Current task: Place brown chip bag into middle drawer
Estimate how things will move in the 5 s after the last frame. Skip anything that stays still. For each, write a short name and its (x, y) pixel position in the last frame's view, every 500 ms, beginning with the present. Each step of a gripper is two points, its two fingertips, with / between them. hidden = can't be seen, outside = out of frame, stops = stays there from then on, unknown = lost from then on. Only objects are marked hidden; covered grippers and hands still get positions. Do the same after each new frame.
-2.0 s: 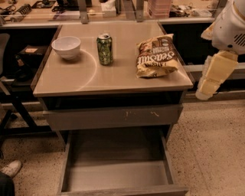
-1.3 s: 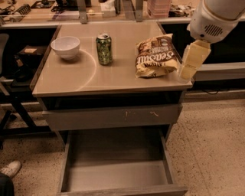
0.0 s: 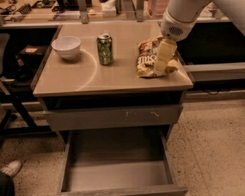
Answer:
robot gripper: (158, 74)/(163, 33) (150, 76)/(154, 38) (149, 76)/(153, 40) (152, 74)/(156, 40) (155, 72)/(160, 39) (155, 73)/(158, 41) (155, 77)/(158, 45) (156, 81)/(158, 49) (157, 83)/(159, 55) (157, 82)/(159, 61) (157, 80)/(159, 69)

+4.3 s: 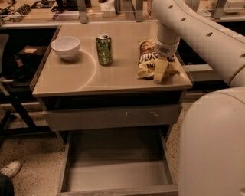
brown chip bag: (157, 59) (157, 60) (157, 60) (158, 59) (163, 58) (170, 63) (175, 71) (177, 81) (179, 98) (179, 103) (176, 114)
robot gripper: (157, 82)/(159, 59) (157, 81)/(159, 66) (157, 80)/(159, 70) (159, 78)/(160, 69) (163, 74)/(164, 67) (172, 77)/(172, 70) (178, 84)/(177, 77) (180, 95)/(179, 88) (183, 113)/(181, 105) (182, 117)/(181, 109) (180, 129)/(179, 121)

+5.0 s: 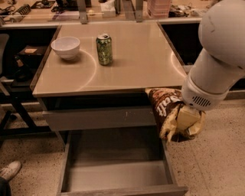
brown chip bag: (176, 114) (167, 126) (158, 139) (150, 149) (145, 154) (141, 157) (139, 156) (137, 159) (137, 161) (133, 161) (123, 161)
robot gripper: (180, 129)/(179, 121) (172, 141)/(170, 133) (163, 154)/(162, 146) (156, 164)/(155, 156) (151, 168)/(149, 161) (146, 171)/(145, 163) (143, 169)/(142, 162) (141, 172)/(140, 165) (139, 173)/(138, 167) (136, 173)/(135, 166) (126, 172)/(125, 166)

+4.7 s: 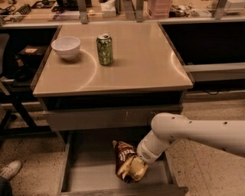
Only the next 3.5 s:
brown chip bag: (130, 161) (120, 161) (113, 163) (109, 164) (110, 164) (112, 163) (114, 163) (115, 162)
robot gripper: (132, 172)/(131, 166) (123, 172)/(122, 166) (117, 173)/(115, 167) (113, 174)/(111, 168) (113, 174)/(112, 168) (115, 174)/(114, 168) (117, 173)/(116, 168) (118, 173)/(116, 167)

